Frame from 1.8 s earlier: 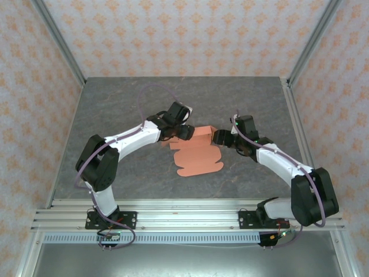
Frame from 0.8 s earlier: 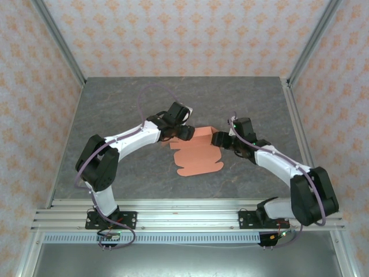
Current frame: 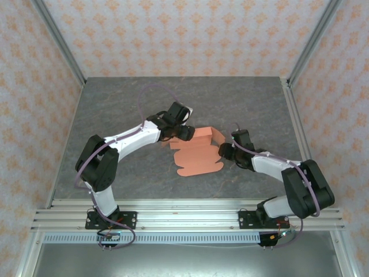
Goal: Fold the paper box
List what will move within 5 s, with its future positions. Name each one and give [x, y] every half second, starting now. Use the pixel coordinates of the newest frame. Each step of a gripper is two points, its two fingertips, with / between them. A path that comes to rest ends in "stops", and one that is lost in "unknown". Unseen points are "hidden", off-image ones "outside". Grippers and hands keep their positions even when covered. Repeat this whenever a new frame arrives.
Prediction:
robot's right gripper: [222, 150]/[230, 152] [217, 147]/[226, 148] [216, 142]/[221, 142] [218, 141]/[219, 141] [218, 140]/[219, 140] [215, 142]/[216, 142] [207, 141]/[214, 141] [208, 135]/[215, 135] [209, 134]/[212, 135] [207, 135]/[210, 135] [204, 136]/[210, 137]

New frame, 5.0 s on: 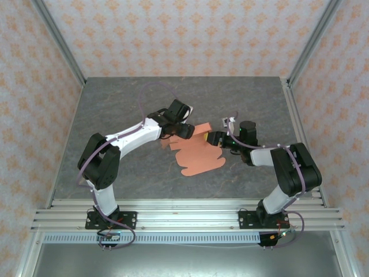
robot's left gripper: [178, 126]/[189, 131] [178, 126]/[189, 131] [178, 126]/[189, 131] [178, 126]/[189, 131] [178, 126]/[189, 131] [175, 125]/[188, 131] [150, 137]/[161, 139] [144, 145]/[150, 144] [154, 146]/[159, 145] [158, 147]/[163, 146] [162, 145]/[166, 144]
robot's right gripper: [204, 136]/[210, 137] [208, 132]/[215, 132] [218, 131]/[226, 132] [209, 123]/[218, 125] [205, 127]/[213, 127] [205, 126]/[213, 127] [205, 127]/[213, 127] stops

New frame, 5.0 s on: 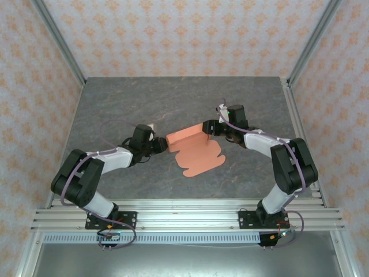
robot's left gripper: [162, 145]/[166, 144] [165, 145]/[169, 144] [167, 147]/[172, 145] [156, 136]/[168, 136] [155, 141]/[169, 145] [159, 139]/[172, 145] [162, 135]/[175, 140] [165, 134]/[178, 141] [164, 134]/[178, 140] [160, 141]/[173, 149] [163, 135]/[176, 142]

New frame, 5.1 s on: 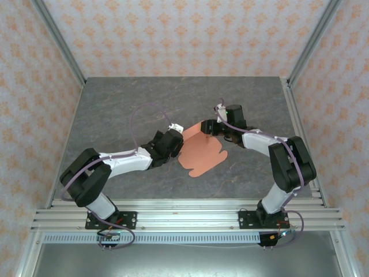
robot's left gripper: [163, 135]/[177, 142] [160, 138]/[175, 143] [160, 153]/[172, 152] [167, 163]/[179, 159] [168, 158]/[179, 154] [168, 157]/[179, 154] [171, 154]/[178, 152] [175, 147]/[181, 146] [178, 149]/[184, 148] [180, 147]/[187, 147] [182, 152]/[190, 154]

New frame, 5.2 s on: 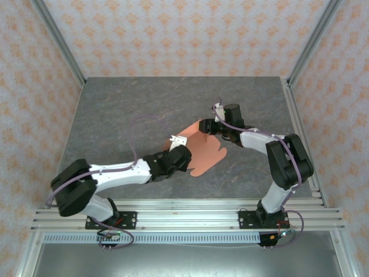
robot's left gripper: [178, 153]/[186, 155] [141, 149]/[149, 148] [149, 152]/[154, 152] [160, 150]/[165, 151] [167, 149]/[172, 150] [170, 146]/[175, 147] [169, 142]/[179, 146] [168, 141]/[183, 148] [169, 144]/[184, 151] [169, 143]/[186, 151] [172, 142]/[186, 148]

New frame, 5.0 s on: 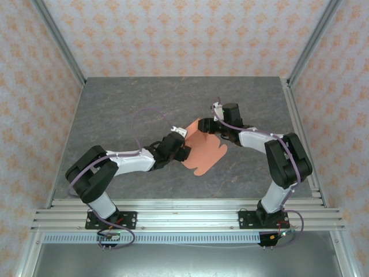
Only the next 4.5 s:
salmon-pink paper box: [199, 147] [197, 147] [194, 147] [192, 149] stops
robot's left gripper: [172, 142]/[186, 148] [173, 141]/[181, 143] [173, 139]/[176, 140] [172, 138]/[173, 138] [173, 137]/[175, 137] stops
robot's right gripper: [198, 125]/[204, 124] [198, 125]/[204, 124] [198, 125]/[204, 125] [198, 128]/[207, 128] [211, 136]/[220, 136] [209, 134]/[217, 134] [215, 135]/[224, 135] [210, 150]/[219, 150] [201, 143]/[209, 141] [202, 140]/[209, 138]

